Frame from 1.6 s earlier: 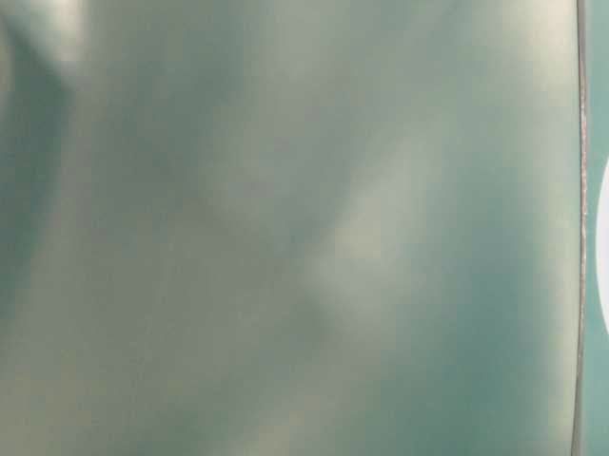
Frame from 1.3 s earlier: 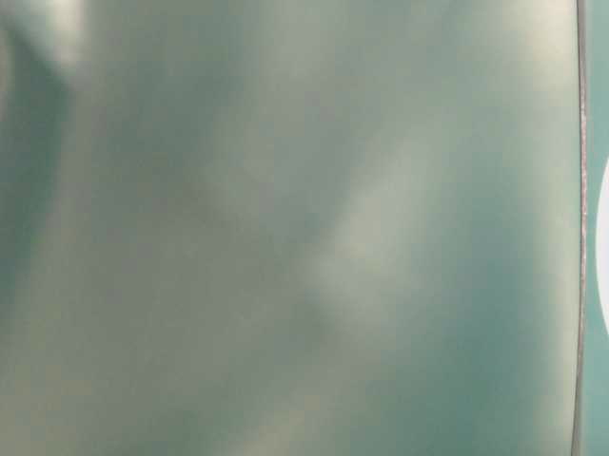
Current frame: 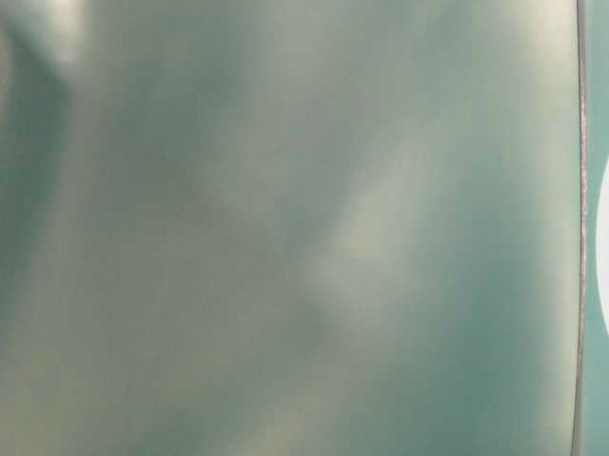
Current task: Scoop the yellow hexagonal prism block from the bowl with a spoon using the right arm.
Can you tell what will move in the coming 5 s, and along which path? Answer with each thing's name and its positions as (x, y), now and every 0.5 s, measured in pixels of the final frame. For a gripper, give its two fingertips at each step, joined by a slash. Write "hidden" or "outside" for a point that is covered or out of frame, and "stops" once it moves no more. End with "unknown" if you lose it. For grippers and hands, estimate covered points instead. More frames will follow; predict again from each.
pink plastic spoon: hidden (576, 61) (549, 82) (562, 104) (587, 124) (589, 118) (590, 112) hidden hidden hidden hidden
robot's right gripper: outside outside outside/(473, 13) (514, 79)/(511, 88) (555, 123)/(547, 129) (564, 114)/(556, 120) (570, 101)/(565, 103) outside outside outside outside

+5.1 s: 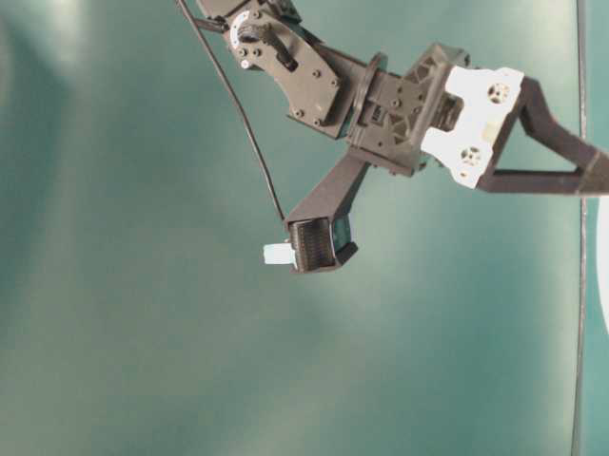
robot's right gripper: outside outside/(596, 221) outside/(598, 221) (607, 217)/(592, 208) outside/(595, 206) outside/(602, 207) outside/(596, 216) (607, 229)/(589, 222) outside/(605, 213) outside outside

